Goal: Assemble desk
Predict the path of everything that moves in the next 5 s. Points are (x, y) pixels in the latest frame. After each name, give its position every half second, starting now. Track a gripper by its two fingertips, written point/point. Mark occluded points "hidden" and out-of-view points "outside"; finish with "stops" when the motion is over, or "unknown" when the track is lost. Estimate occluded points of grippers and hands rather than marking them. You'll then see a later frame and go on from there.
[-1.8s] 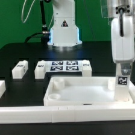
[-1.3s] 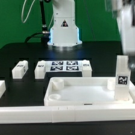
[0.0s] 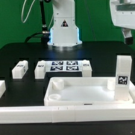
white desk leg: (87, 69) (87, 69) (87, 69) (87, 69) (87, 69) (87, 69) (87, 69) (87, 69) (84, 65) (79, 59) (74, 53)
gripper: (129, 44)/outside (127, 46)/outside (102, 61)/(124, 63) (99, 64)/(122, 64) (79, 70)/(99, 68) (78, 68)/(98, 66) (80, 68)/(100, 67) (78, 69)/(97, 70) (83, 70)/(91, 70) (83, 70)/(91, 70) (72, 55)/(81, 55)

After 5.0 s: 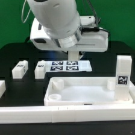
white desk leg: (74, 53) (72, 48) (71, 47) (63, 46) (53, 51) (49, 58) (51, 67) (53, 73) (53, 75) stops
gripper: (72, 55)/(81, 55) (72, 53)/(81, 53) (64, 42)/(75, 41) (57, 37)/(69, 36) (51, 35)/(64, 35) (39, 46)/(52, 46) (47, 56)/(59, 56) (47, 59)/(60, 60) (47, 64)/(59, 65) (47, 64)/(59, 65) (39, 64)/(66, 65)

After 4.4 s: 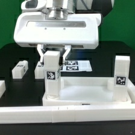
white desk top: (87, 93) (87, 93) (87, 93) (87, 93) (87, 93) (88, 92) (90, 93) (90, 94) stops
white desk leg: (121, 79) (121, 79) (121, 79) (121, 79) (121, 79) (123, 78) (125, 78) (127, 79) stops
white desk leg: (52, 75) (52, 75) (52, 75) (52, 75) (53, 75) (53, 76) (55, 77) (57, 79) (57, 79) (57, 79) (59, 80)
gripper: (47, 64)/(59, 65) (39, 64)/(66, 65) (39, 63)/(66, 65) (39, 64)/(66, 63) (36, 66)/(64, 66) (44, 66)/(55, 67) (47, 67)/(53, 69) (53, 68)/(52, 71) (53, 67)/(64, 71) (50, 68)/(73, 70) (51, 70)/(69, 70)

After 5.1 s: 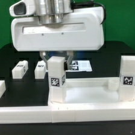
gripper: (52, 70)/(66, 70) (55, 69)/(63, 71) (66, 70)/(65, 74) (54, 68)/(66, 72) (47, 69)/(70, 71) (48, 71)/(67, 71) (50, 71)/(61, 72) (53, 69)/(54, 73) (56, 68)/(54, 74) (52, 69)/(66, 73) (46, 70)/(72, 71)

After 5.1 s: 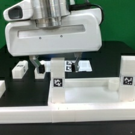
gripper: (44, 72)/(72, 71) (51, 72)/(62, 73) (52, 70)/(59, 73) (61, 70)/(58, 74) (61, 70)/(55, 76) (68, 54)/(61, 61) (71, 55)/(65, 63) (89, 53)/(87, 62) (89, 59)/(88, 67) (91, 77)/(92, 84) (93, 80)/(94, 86)

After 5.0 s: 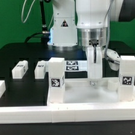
white desk top: (90, 94) (87, 93) (87, 93) (87, 92) (86, 90) (86, 89) (89, 89) (91, 88) (90, 88) (83, 86) (80, 88)
white desk leg: (127, 79) (122, 79) (122, 79) (122, 75) (120, 72) (116, 69) (110, 64) (103, 60) (92, 57) (74, 55) hidden
white desk leg: (57, 81) (53, 78) (53, 78) (56, 80) (60, 80) (70, 80) (91, 78) (112, 76) (123, 73) (117, 68) (115, 66)
gripper: (93, 80)/(94, 86) (94, 83)/(94, 83) (94, 83)/(94, 83) (90, 82)/(90, 83) (82, 80)/(83, 81) (74, 79)/(76, 80) (66, 79)/(69, 80) (67, 81)/(70, 81) (62, 85)/(64, 85) (53, 87)/(55, 87) (57, 96)/(59, 95)

